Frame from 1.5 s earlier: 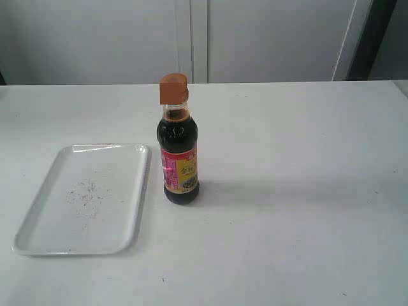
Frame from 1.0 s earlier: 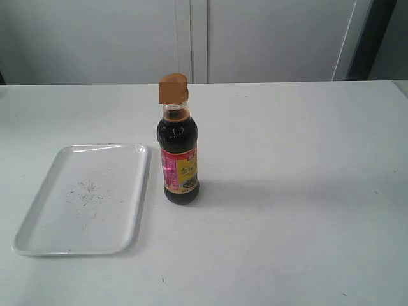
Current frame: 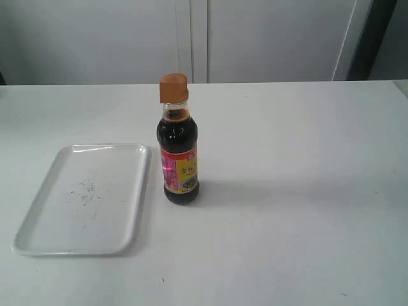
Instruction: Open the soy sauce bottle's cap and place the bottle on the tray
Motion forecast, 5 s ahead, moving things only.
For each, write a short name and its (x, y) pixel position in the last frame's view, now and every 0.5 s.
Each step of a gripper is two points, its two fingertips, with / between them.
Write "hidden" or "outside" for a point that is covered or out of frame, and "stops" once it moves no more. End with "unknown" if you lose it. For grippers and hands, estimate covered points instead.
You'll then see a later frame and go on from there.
robot's left gripper: outside (60, 20)/(64, 22) (120, 24)/(161, 52) (154, 41)/(191, 61) (167, 71)/(200, 93) (182, 95)/(214, 118) (181, 110)/(214, 131) (184, 122)/(215, 144) (187, 129)/(214, 151) (191, 137)/(211, 155) (194, 140)/(213, 160)

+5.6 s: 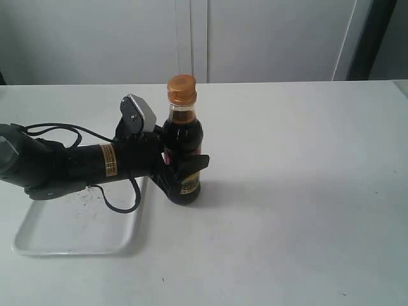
robot's right gripper: outside outside outside outside (270, 45)/(270, 45) (228, 83)/(228, 83) (204, 86)/(204, 86) (187, 85)/(187, 85) (142, 78)/(142, 77) (160, 45)/(160, 45) (213, 74)/(213, 74)

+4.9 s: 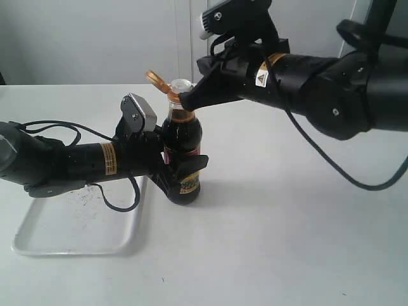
soy sauce bottle with orange flip cap: (182, 145) (182, 145) (182, 145) (183, 147) (176, 128) (133, 122) (78, 126) (69, 129) (72, 141) (71, 144) (71, 147)
robot's left gripper: (192, 142)/(211, 162) (192, 142)/(211, 162) (193, 141)/(211, 161) (194, 140)/(212, 160) (188, 121)/(208, 143) (145, 113)/(167, 135) (89, 118)/(115, 132) (78, 121)/(105, 132) (79, 131)/(106, 141) (78, 135)/(105, 142) (76, 143)/(112, 151)
robot's right gripper: (200, 65)/(200, 65) (268, 107)/(268, 107) (354, 102)/(354, 102) (367, 121)/(367, 121) (357, 116)/(357, 116) stops

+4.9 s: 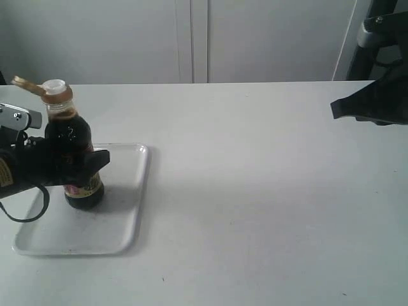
robot's left gripper: (76, 143)/(111, 149) (75, 149)/(112, 159) (62, 134)/(103, 143) (55, 114)/(98, 123) (31, 84)/(79, 93) outside/(50, 45) outside outside outside outside outside
robot's right gripper: (356, 114)/(356, 114) (356, 114)/(356, 114) (356, 114)/(356, 114) (354, 114)/(354, 114) (353, 114)/(353, 114) (353, 114)/(353, 114) (352, 114)/(352, 114) (352, 107)/(352, 107) (383, 146)/(383, 146) outside outside

